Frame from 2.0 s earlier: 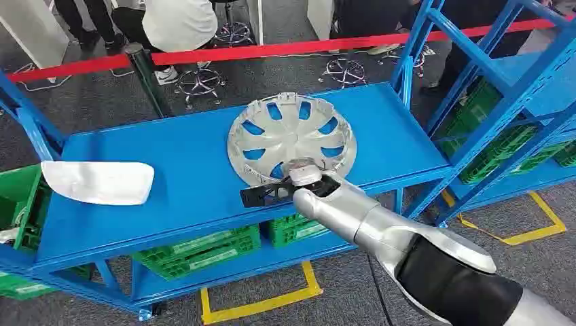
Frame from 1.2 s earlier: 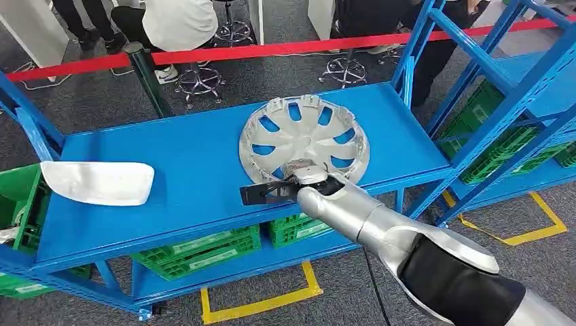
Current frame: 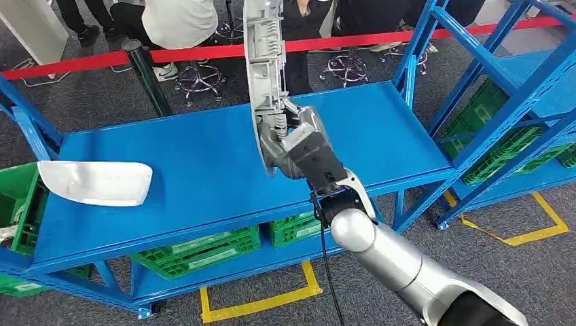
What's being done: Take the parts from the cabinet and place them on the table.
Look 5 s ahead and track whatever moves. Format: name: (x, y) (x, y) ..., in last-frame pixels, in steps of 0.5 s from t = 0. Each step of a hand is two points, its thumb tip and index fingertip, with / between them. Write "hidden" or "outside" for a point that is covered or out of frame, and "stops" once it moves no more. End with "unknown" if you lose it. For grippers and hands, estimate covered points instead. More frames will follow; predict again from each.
silver hubcap: (265, 72) (347, 77) (430, 90) (420, 105) (417, 109) (416, 110) (394, 115) (438, 110) (416, 110) (433, 108) (417, 107)
right robot hand: (273, 142)/(281, 108) (337, 167)/(364, 126) (405, 205)/(432, 158) (397, 220)/(425, 173) (391, 215)/(419, 170) (385, 205)/(414, 164) (390, 206)/(412, 165) (402, 197)/(432, 160) (399, 199)/(423, 160) (403, 197)/(430, 158) (401, 197)/(425, 157)

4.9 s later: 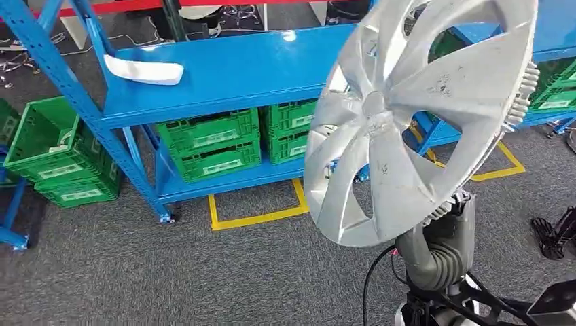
silver hubcap: (417, 106) (418, 108) (418, 110) (430, 106) (375, 112) (336, 121) (338, 126) (365, 126) (372, 126) (377, 124) (372, 125)
right robot hand: (400, 197)/(425, 157) (401, 198)/(426, 158) (402, 200)/(426, 159) (397, 198)/(424, 157) (370, 207)/(392, 163) (354, 215)/(371, 170) (354, 218)/(372, 173) (357, 216)/(383, 174) (367, 218)/(391, 175) stops

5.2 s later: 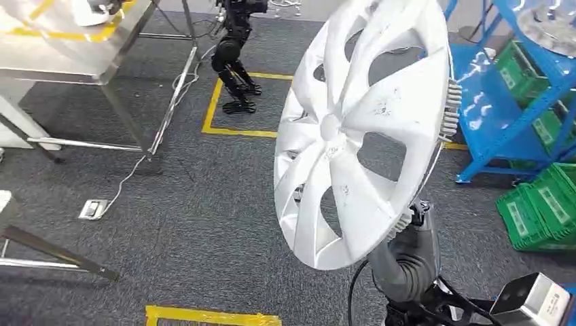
silver hubcap: (363, 127) (381, 123) (363, 129) (367, 127) (361, 126) (364, 126) (360, 119) (362, 118) (359, 117) (363, 121) (364, 120)
right robot hand: (369, 221)/(390, 176) (362, 213)/(389, 172) (366, 220)/(388, 176) (367, 219)/(390, 175) (364, 217)/(386, 173) (371, 218)/(392, 173) (365, 210)/(387, 166) (370, 209)/(391, 164) (363, 205)/(384, 162) (366, 209)/(388, 166) (366, 208)/(389, 165)

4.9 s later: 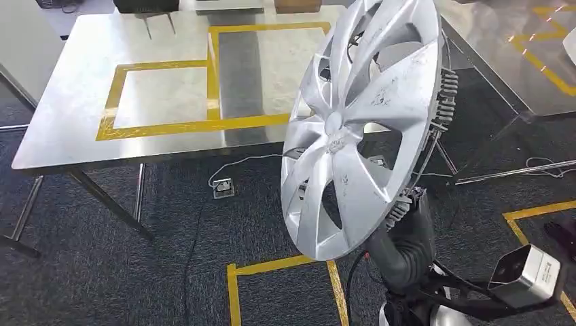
silver hubcap: (364, 120) (364, 119) (358, 121) (363, 121) (352, 119) (348, 123) (353, 122) (358, 123) (355, 121) (352, 127) (356, 122)
right robot hand: (366, 208)/(389, 165) (367, 207)/(390, 164) (361, 209)/(383, 165) (365, 210)/(387, 166) (354, 205)/(376, 162) (357, 211)/(376, 166) (355, 207)/(377, 165) (365, 212)/(385, 167) (356, 205)/(378, 163) (361, 212)/(381, 169) (355, 205)/(379, 164)

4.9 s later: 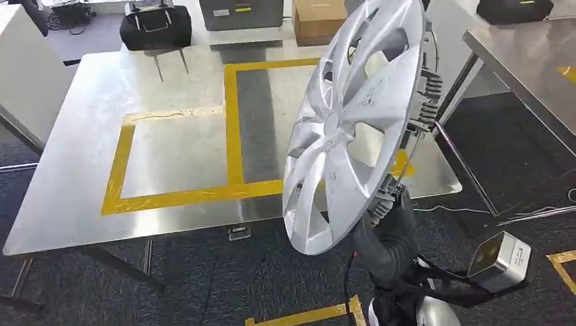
silver hubcap: (356, 122) (352, 124) (350, 119) (258, 88) (224, 49) (277, 44) (331, 43) (347, 68) (340, 113) (342, 115) (343, 117)
right robot hand: (355, 204)/(379, 164) (359, 210)/(380, 166) (353, 205)/(374, 162) (284, 162)/(294, 119) (246, 101)/(235, 63) (275, 84)/(272, 55) (313, 77)/(315, 50) (328, 82)/(328, 50) (328, 95)/(324, 54) (322, 103)/(282, 49) (323, 124)/(255, 57)

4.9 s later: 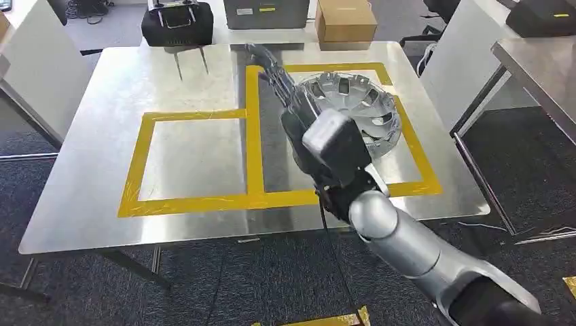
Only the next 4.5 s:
silver hubcap: (344, 117) (341, 117) (339, 117) (339, 114) (338, 111) (348, 104) (347, 96) (349, 89) (348, 80) (337, 73)
right robot hand: (317, 110)/(249, 45) (350, 180)/(279, 106) (378, 237)/(304, 154) (386, 237)/(313, 153) (389, 219)/(331, 149) (403, 207)/(373, 169) (395, 214)/(377, 194) (402, 222)/(389, 207) (396, 258)/(387, 246) (389, 293)/(381, 276)

